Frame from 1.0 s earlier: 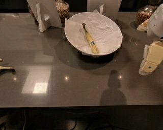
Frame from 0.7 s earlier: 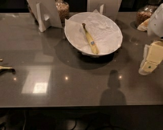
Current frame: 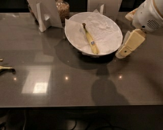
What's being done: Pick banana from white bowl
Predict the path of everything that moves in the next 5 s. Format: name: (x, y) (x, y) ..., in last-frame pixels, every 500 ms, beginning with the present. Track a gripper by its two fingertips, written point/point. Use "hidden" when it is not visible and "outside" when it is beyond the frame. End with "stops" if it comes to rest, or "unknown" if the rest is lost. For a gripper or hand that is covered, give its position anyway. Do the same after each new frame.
robot gripper: (120, 57)/(117, 55) (110, 47)/(107, 45) (102, 43)/(100, 41) (96, 42)/(94, 40) (90, 41)/(88, 39) (88, 41)/(87, 38) (87, 42)/(88, 39) (88, 44)/(90, 42) (89, 47)/(93, 44) (89, 48)/(95, 45) (91, 48)/(97, 44)

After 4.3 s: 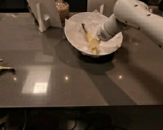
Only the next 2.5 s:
yellow banana with sticker: (90, 40) (91, 40) (92, 40) (93, 39) (95, 37) (96, 35)
robot gripper: (89, 48)/(94, 46) (91, 48)/(96, 45) (92, 47)/(98, 43) (94, 46)/(99, 42) (96, 43)/(101, 38) (98, 40)/(102, 36)

